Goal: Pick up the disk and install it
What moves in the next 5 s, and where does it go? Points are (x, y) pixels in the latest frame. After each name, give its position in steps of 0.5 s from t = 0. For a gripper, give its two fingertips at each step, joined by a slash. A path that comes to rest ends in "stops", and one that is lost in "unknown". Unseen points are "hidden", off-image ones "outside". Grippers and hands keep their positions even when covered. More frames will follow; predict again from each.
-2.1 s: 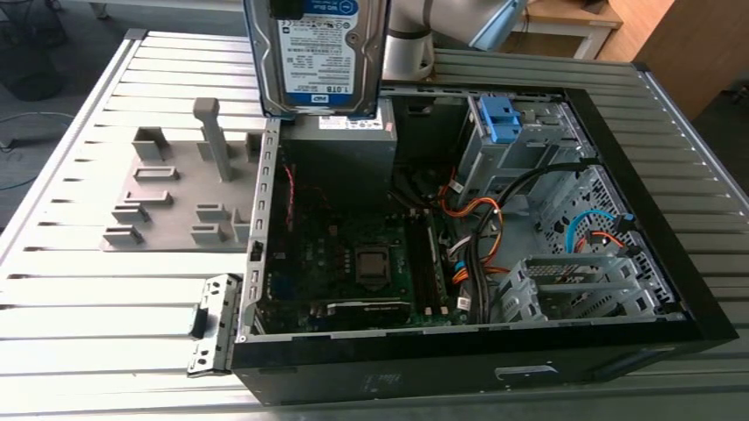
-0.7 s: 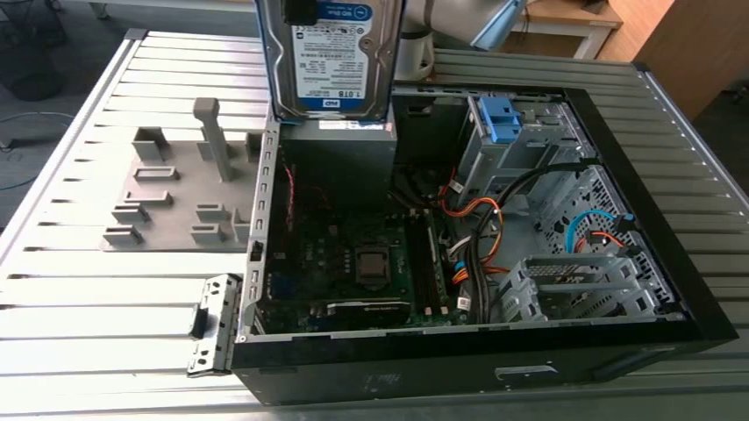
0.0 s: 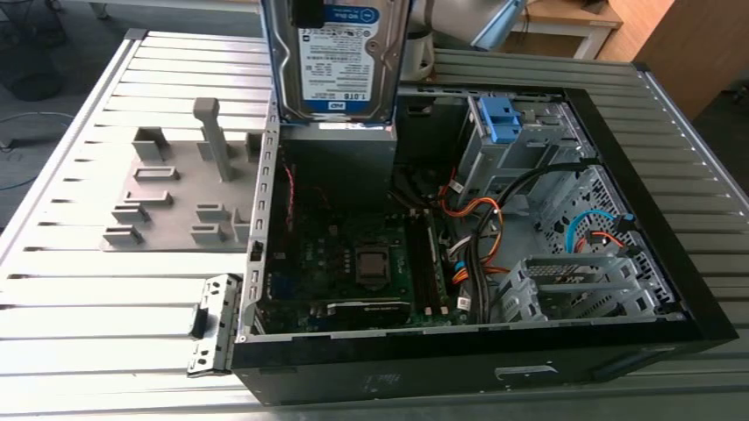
hard disk in blue caddy: (338, 40) (343, 41) (347, 43) (352, 45) (356, 46) (361, 48) (366, 49) (370, 50) (374, 51) (378, 51) (381, 52)
gripper: (310, 8)/(309, 28) (314, 10)/(313, 30) (319, 11)/(318, 32) (323, 13)/(323, 33) (329, 15)/(328, 35) (334, 16)/(334, 36) (338, 17)/(339, 37) (342, 18)/(343, 39) (346, 18)/(346, 39) (349, 19)/(350, 39) (353, 20)/(354, 40)

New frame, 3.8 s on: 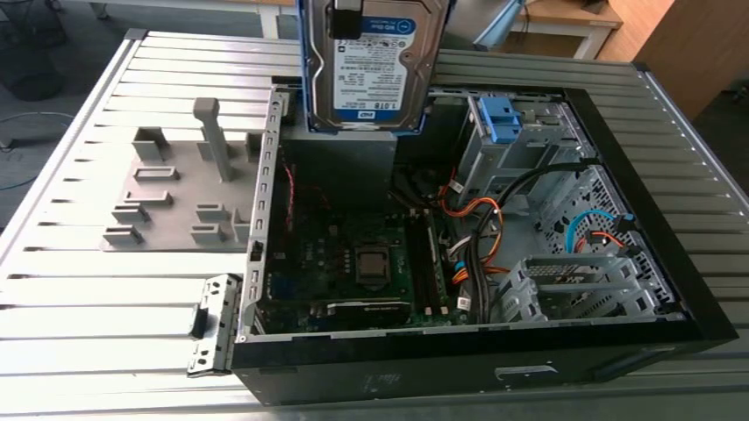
hard disk in blue caddy: (372, 50) (376, 51) (380, 51) (384, 52) (387, 53) (390, 53) (393, 54) (396, 54) (399, 55) stops
gripper: (344, 18)/(345, 39) (348, 19)/(348, 39) (351, 19)/(352, 40) (356, 20)/(357, 41) (361, 21)/(362, 41) (363, 21)/(365, 42) (367, 22)/(369, 42) (371, 22)/(373, 43) (373, 23)/(375, 43) stops

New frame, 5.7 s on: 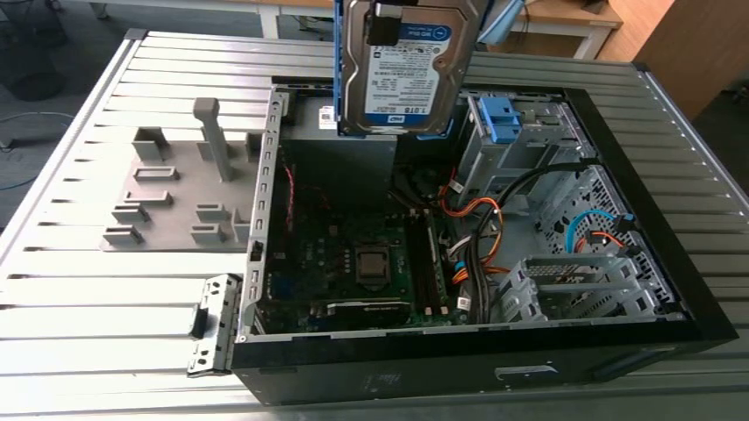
hard disk in blue caddy: (405, 56) (407, 56) (416, 59) (420, 61) (423, 62) (423, 63) stops
gripper: (378, 24)/(381, 45) (381, 25)/(383, 46) (390, 27)/(393, 47) (394, 29)/(397, 50) (395, 30)/(398, 51) (396, 31)/(399, 52) (396, 32)/(399, 53) stops

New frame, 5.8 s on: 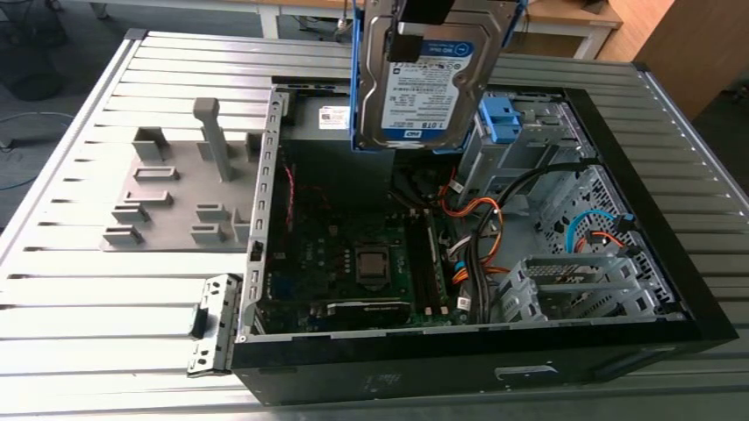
hard disk in blue caddy: (426, 70) (426, 71) (427, 73) (427, 75) (427, 77) (428, 79) (429, 81) (429, 83) (430, 85) stops
gripper: (397, 39)/(400, 61) (397, 41)/(401, 63) (398, 42)/(401, 65) (398, 44)/(401, 67) (398, 46)/(401, 69) (398, 48)/(402, 71) (399, 50)/(402, 73) (399, 52)/(402, 76) (399, 54)/(403, 78) stops

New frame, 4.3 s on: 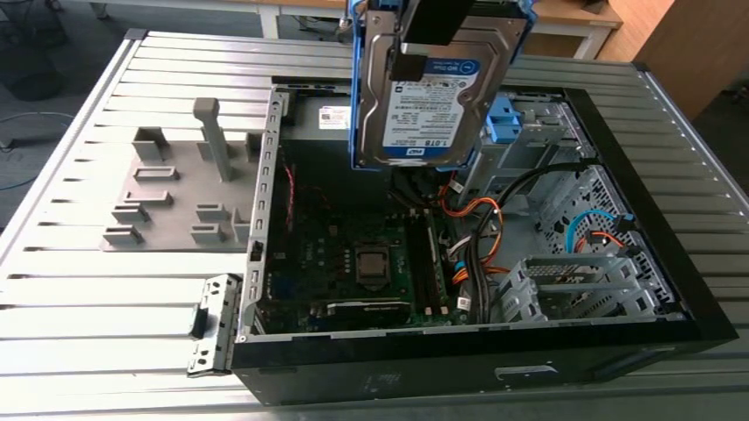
hard disk in blue caddy: (431, 87) (431, 89) (432, 91) (433, 93) (433, 95) (434, 98) (435, 100) (436, 103) (437, 106) stops
gripper: (399, 55)/(403, 79) (400, 57)/(403, 81) (400, 59)/(404, 84) (400, 62)/(404, 86) (401, 64)/(404, 89) (401, 66)/(405, 91) (401, 69)/(405, 94) (402, 71)/(406, 97) (402, 74)/(406, 100) stops

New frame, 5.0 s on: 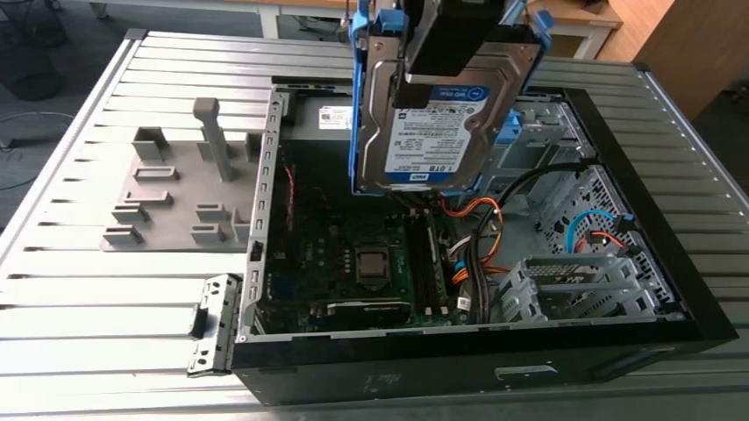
hard disk in blue caddy: (438, 110) (439, 112) (439, 115) (440, 118) (441, 121) (442, 124) (443, 128) (443, 131) (448, 135) (453, 139) (458, 143)
gripper: (403, 79)/(407, 105) (403, 81)/(407, 108) (404, 84)/(408, 111) (404, 86)/(408, 114) (404, 89)/(409, 117) (405, 92)/(409, 120) (405, 95)/(410, 124) (406, 99)/(410, 128) (407, 103)/(411, 133) (408, 110)/(412, 141) (410, 114)/(415, 146)

